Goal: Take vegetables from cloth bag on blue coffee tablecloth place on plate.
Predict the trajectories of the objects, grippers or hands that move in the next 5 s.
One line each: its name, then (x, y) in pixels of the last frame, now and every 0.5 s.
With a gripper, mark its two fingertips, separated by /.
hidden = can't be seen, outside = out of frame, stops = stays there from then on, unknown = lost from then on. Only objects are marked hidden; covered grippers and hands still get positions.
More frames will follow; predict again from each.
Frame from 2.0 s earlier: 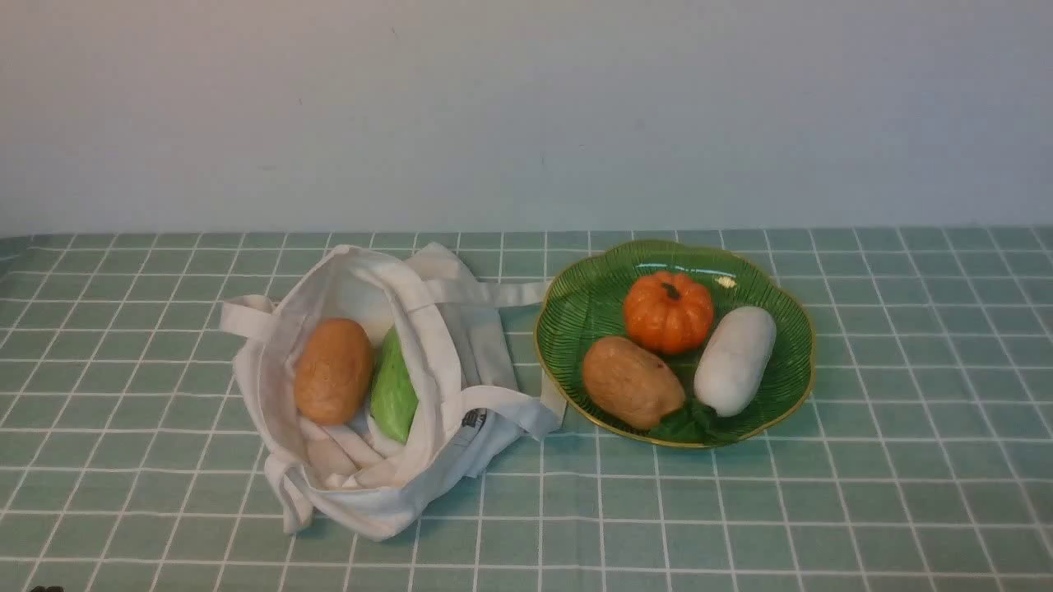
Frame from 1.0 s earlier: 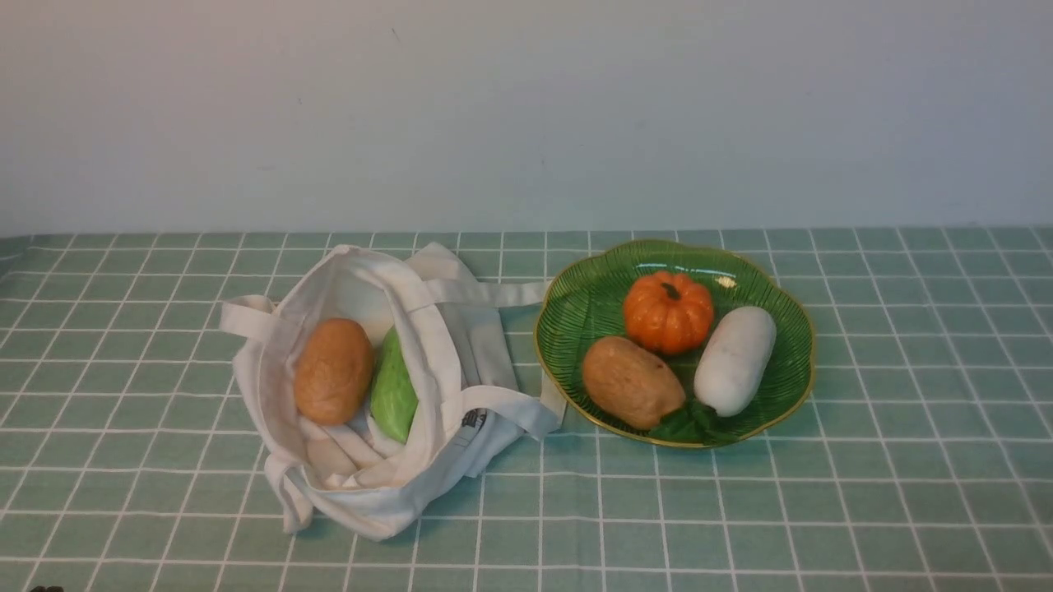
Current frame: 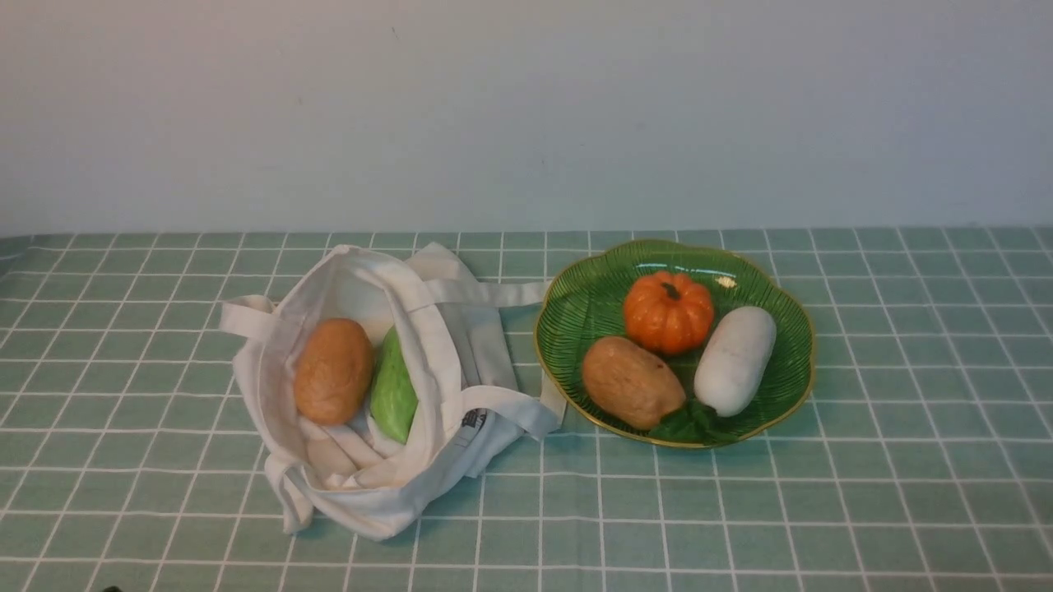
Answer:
brown potato: (332, 372) (332, 372) (332, 372) (332, 372) (332, 372) (331, 371) (323, 366) (317, 365) (317, 365) (313, 360) (340, 333)
robot's left gripper: outside (140, 537)/(140, 537) (266, 521)/(266, 521) (312, 384)/(312, 384) (354, 357)/(387, 351) (380, 391)/(426, 390) (353, 377)/(399, 383) (344, 385)/(392, 392) (297, 344)/(349, 359) (306, 350)/(370, 370) (281, 293)/(341, 311)

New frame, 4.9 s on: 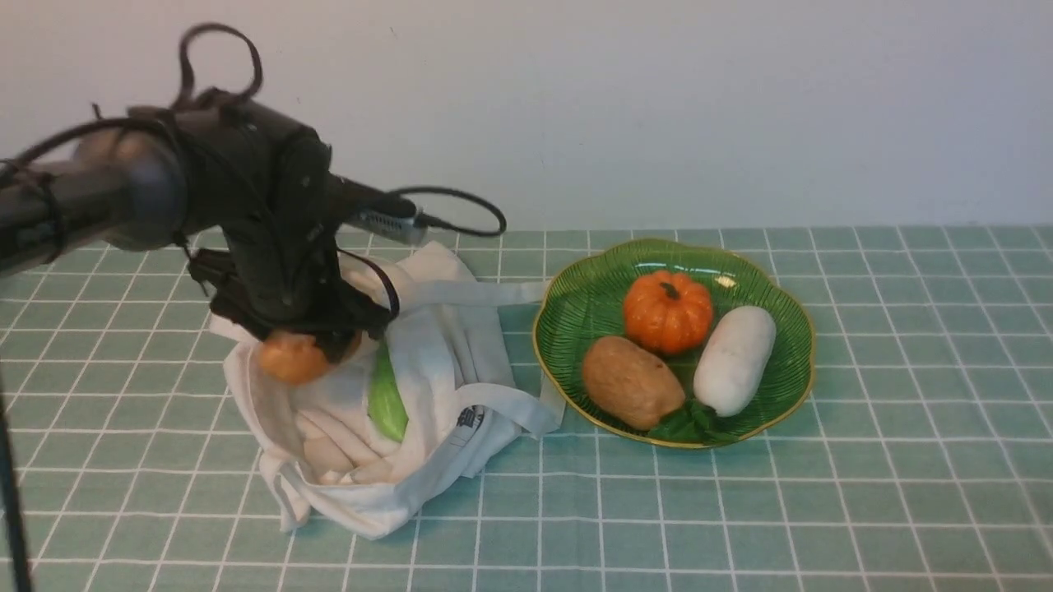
brown potato: (303, 340) (488, 303) (630, 280) (602, 307) stops
robot's left gripper: (295, 327)/(351, 345) (432, 238)/(497, 243) (611, 260)/(665, 264) (582, 279)/(651, 290) (541, 143)/(586, 159) (334, 209)/(334, 209) (170, 513)/(170, 513) (35, 574)/(35, 574) (46, 582)/(46, 582) (78, 559)/(78, 559) outside

